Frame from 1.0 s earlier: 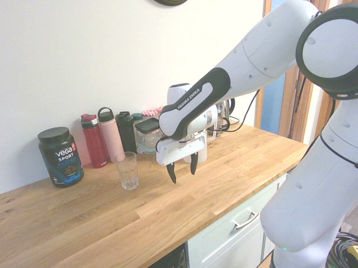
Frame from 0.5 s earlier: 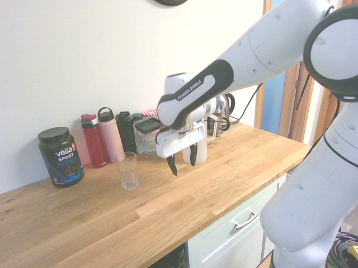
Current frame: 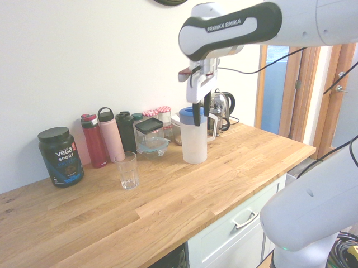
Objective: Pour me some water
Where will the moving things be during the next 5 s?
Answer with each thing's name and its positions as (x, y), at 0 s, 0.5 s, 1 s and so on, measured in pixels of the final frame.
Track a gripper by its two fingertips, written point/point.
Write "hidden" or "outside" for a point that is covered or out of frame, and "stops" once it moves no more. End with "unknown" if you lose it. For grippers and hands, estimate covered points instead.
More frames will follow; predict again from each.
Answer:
translucent pitcher with blue lid: (195, 135) (195, 135) (195, 135) (195, 135) (195, 135) (194, 135) (193, 133) (194, 129) (195, 126) (185, 129) (169, 136)
white gripper with black fingers: (198, 126)/(206, 117) (209, 121)/(216, 112) (212, 122)/(218, 114) (207, 128)/(214, 118) (205, 130)/(212, 122) (206, 130)/(210, 125) (207, 126)/(209, 123) (208, 120)/(210, 117) (209, 115)/(211, 112) (199, 116)/(200, 113) (181, 121)/(183, 118)

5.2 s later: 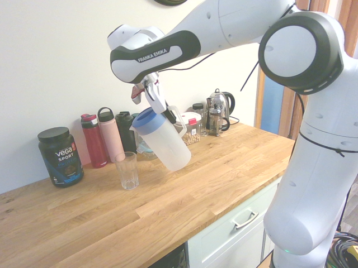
translucent pitcher with blue lid: (163, 138) (161, 142) (164, 145) (163, 146) (162, 147) (161, 148) (164, 137) (183, 125) (202, 126) (208, 126) (214, 131)
white gripper with black fingers: (174, 123)/(176, 120) (170, 127)/(172, 123) (170, 128)/(172, 125) (168, 130)/(170, 126) (167, 131)/(168, 127) (165, 131)/(167, 128) (171, 120)/(173, 116) (195, 110)/(197, 107) (215, 116)/(219, 113) (222, 122)/(225, 120) (229, 127)/(232, 124)

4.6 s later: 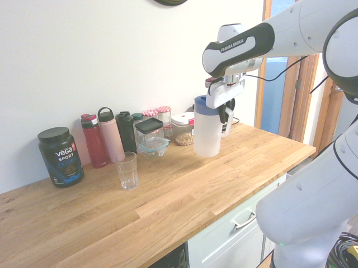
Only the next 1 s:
translucent pitcher with blue lid: (209, 126) (215, 132) (218, 137)
white gripper with black fingers: (223, 123)/(227, 121) (230, 128)/(233, 125) (232, 133)/(236, 130)

